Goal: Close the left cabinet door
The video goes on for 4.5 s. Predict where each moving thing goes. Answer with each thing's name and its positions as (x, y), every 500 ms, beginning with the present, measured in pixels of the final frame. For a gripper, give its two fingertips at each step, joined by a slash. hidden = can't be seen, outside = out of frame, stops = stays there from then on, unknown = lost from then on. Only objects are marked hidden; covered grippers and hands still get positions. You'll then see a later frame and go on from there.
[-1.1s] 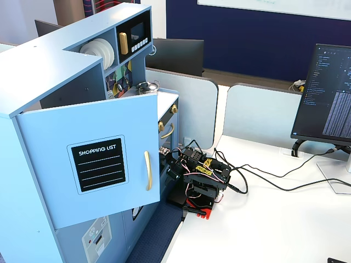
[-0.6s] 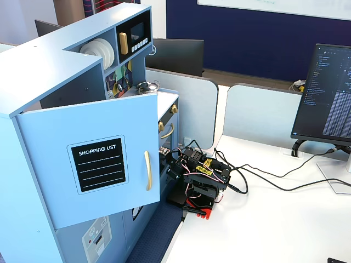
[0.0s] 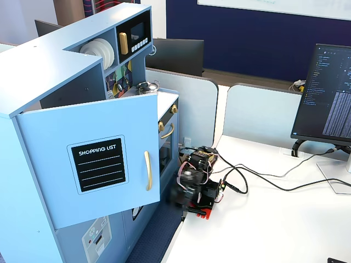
blue cabinet door with shopping list: (95, 159) (95, 159) (95, 159) (92, 154) (84, 147) (70, 141) stops
black robot gripper: (169, 207)/(178, 211) (191, 225)/(200, 227) (160, 232)/(168, 236) (137, 222)/(144, 225) (110, 189)/(114, 196) (98, 164)/(100, 171) (112, 175)/(115, 181) (131, 177)/(134, 183) (150, 180)/(154, 184) (161, 181)/(166, 185)

